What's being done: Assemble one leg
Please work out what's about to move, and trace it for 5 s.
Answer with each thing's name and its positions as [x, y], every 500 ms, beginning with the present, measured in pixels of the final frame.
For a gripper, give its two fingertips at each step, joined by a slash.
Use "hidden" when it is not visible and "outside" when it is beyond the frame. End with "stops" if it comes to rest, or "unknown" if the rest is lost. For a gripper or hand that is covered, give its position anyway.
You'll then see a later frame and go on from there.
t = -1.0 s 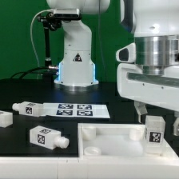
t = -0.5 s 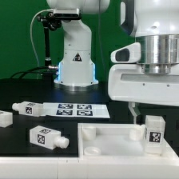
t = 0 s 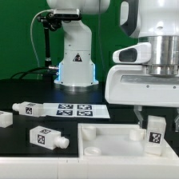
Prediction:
gripper: [144, 129]/[173, 131] [149, 129]/[164, 131] [156, 129]/[164, 134] [150, 128]/[167, 135] [137, 129]/[171, 133] [137, 131]/[171, 130] [146, 130]/[162, 131] [145, 129]/[159, 132] [149, 129]/[155, 133] [141, 129]/[170, 136] [138, 131]/[173, 133]

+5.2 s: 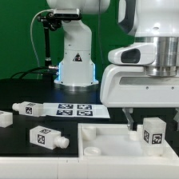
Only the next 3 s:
white table leg with tags: [154, 138] [153, 138] [153, 138] [153, 138] [150, 137] [148, 138] [146, 138]
white square tabletop: [124, 142] [123, 142] [123, 142] [123, 142] [122, 142] [120, 141] [119, 141]
gripper: [136, 131]/[170, 130] [144, 131]/[161, 131] [146, 129]/[161, 132] [149, 129]/[156, 133] [152, 128]/[156, 133] [151, 128]/[149, 133] [158, 119]/[156, 128]

